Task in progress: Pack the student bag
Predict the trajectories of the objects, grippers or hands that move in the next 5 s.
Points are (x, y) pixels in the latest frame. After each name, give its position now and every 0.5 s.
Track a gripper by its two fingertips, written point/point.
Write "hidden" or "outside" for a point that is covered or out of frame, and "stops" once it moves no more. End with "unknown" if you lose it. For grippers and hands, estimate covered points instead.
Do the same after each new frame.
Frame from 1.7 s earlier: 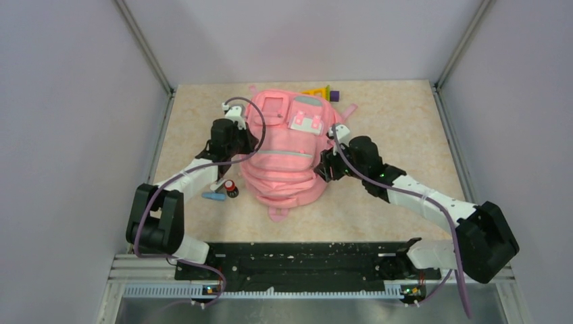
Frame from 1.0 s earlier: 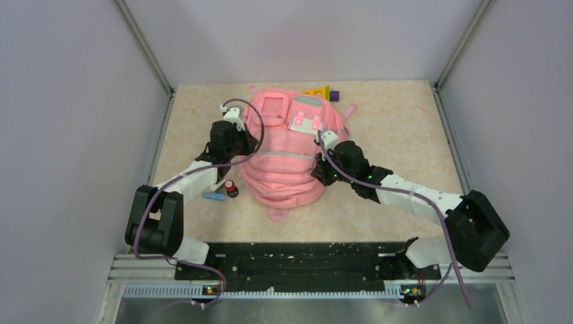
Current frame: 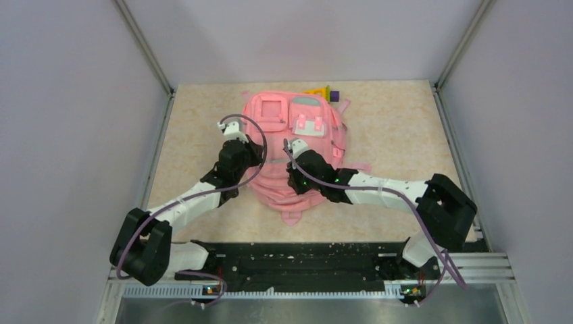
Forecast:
pink backpack: (294, 149) (308, 151) (313, 152) stops
robot's left gripper: (262, 148)/(262, 148) (282, 157)/(282, 157) (296, 156)/(296, 156) (296, 158)/(296, 158) (290, 160)/(290, 160) (282, 163)/(284, 162) (262, 166)/(278, 166) (272, 165)/(292, 173) (249, 165)/(272, 168) (258, 163)/(280, 171) (290, 156)/(307, 172)
robot's right gripper: (289, 182)/(290, 181) (314, 181)/(314, 181) (322, 187)/(322, 187) (302, 188)/(303, 187) (289, 185)/(290, 185) (282, 184)/(288, 182) (301, 164)/(324, 158) (351, 153)/(376, 155) (341, 160)/(358, 160) (343, 161)/(352, 162) (345, 158)/(350, 158)

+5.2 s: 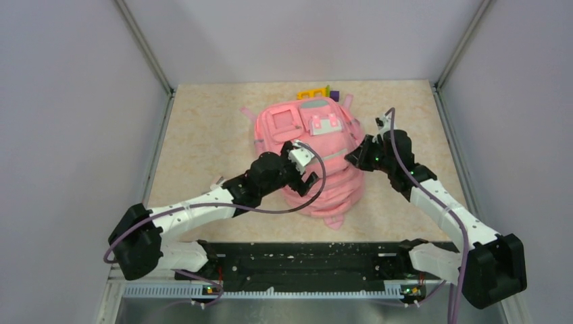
pink backpack: (311, 155) (311, 155) (311, 155) (306, 159) (302, 163) (301, 164) (307, 164) (319, 164) stops
robot's left gripper: (302, 158)/(318, 177) (302, 154)/(319, 175) (301, 151)/(315, 163) (303, 154)/(303, 154) (292, 159)/(292, 159) (291, 160)/(291, 160) (294, 153)/(294, 153) (305, 144)/(310, 150) (247, 153)/(269, 158) (216, 186)/(235, 181) (220, 184)/(234, 179)
robot's right gripper: (346, 157)/(348, 157) (344, 153)/(345, 154) (344, 153)/(345, 153) (344, 150)/(359, 146) (321, 172)/(332, 156) (315, 166)/(326, 150) (320, 159)/(321, 157) (331, 164)/(332, 163) (333, 160)/(334, 159) stops

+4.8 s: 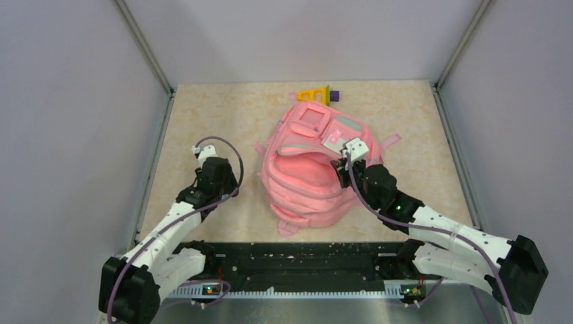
red and black stamp: hidden hidden hidden (255, 179) (303, 172) (314, 168) stops
robot's left gripper: (218, 185)/(232, 179) (221, 186)/(235, 181) (226, 187)/(234, 184) (245, 171)/(253, 171) (299, 168)/(304, 175) (308, 166)/(315, 172) (313, 164)/(320, 170) (306, 158)/(323, 172) (284, 162)/(304, 177) (224, 166)/(249, 161) (208, 186)/(229, 175)

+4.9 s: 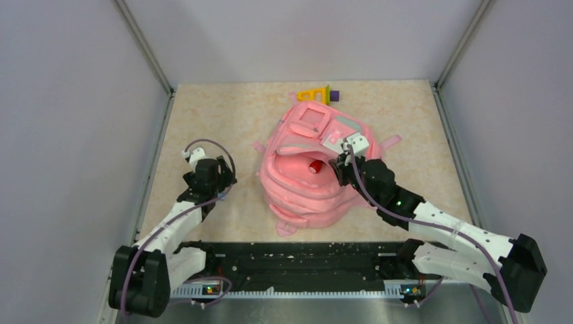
small white stapler: hidden hidden hidden hidden (235, 185) (234, 183) hidden (235, 185) hidden (286, 174) (301, 165)
robot's left gripper: (207, 186)/(229, 175) (213, 182)/(233, 171) (229, 187)/(248, 175) (224, 188)/(244, 178) (230, 183)/(242, 178) (227, 169)/(241, 166) (226, 182)/(244, 177) (232, 180)/(241, 178) (239, 171)/(248, 170) (279, 173)/(285, 176) (295, 159)/(303, 161)

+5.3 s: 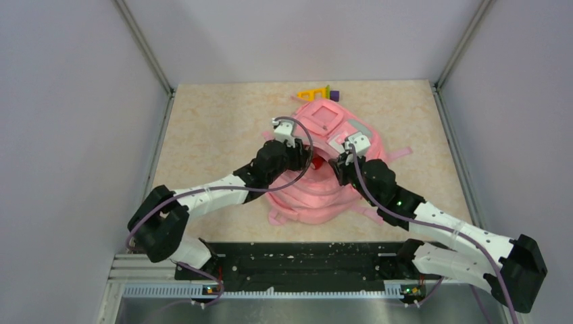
light blue highlighter: hidden hidden hidden (214, 196) hidden (214, 196) (216, 195) (219, 193) (223, 191) (237, 185) (266, 176)
robot's left gripper: (300, 151)/(309, 153) (300, 150)/(320, 155) (260, 158)/(285, 161) (208, 189)/(228, 174) (203, 204)/(220, 186) (209, 198)/(225, 181) (217, 189)/(233, 175) (219, 195)/(229, 186) (224, 190)/(229, 187) (232, 187)/(236, 184) (277, 171)/(282, 171)

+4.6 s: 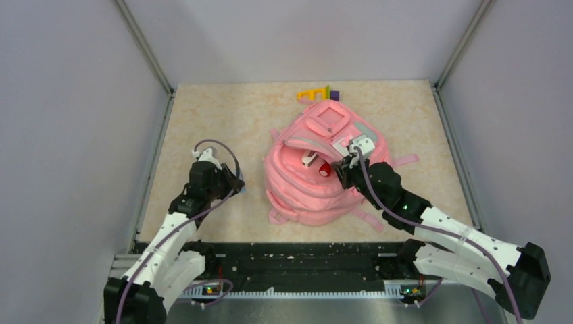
pink backpack: (325, 163) (325, 163) (325, 163) (325, 163) (325, 163) (325, 163) (325, 163) (325, 162) (309, 162) stops
light blue highlighter: (241, 183) (274, 173) (289, 165) (292, 157) (293, 156) (294, 159) hidden hidden hidden hidden hidden
robot's left gripper: (238, 185)/(243, 183) (283, 169)/(287, 170) (286, 168)/(291, 168) (291, 153)/(296, 153) (288, 151)/(297, 152) (261, 144)/(280, 148) (267, 139)/(285, 139) (281, 148)/(286, 149) (276, 173)/(282, 174) (261, 179)/(277, 185) (260, 176)/(275, 185)
robot's right gripper: (333, 162)/(334, 162) (332, 162)/(333, 162) (332, 163)/(333, 162) (331, 162)/(332, 162) (328, 162)/(329, 161) (320, 171)/(333, 164) (335, 170)/(356, 169) (332, 175)/(350, 176) (335, 160)/(356, 160) (339, 163)/(359, 160) (335, 172)/(354, 167)

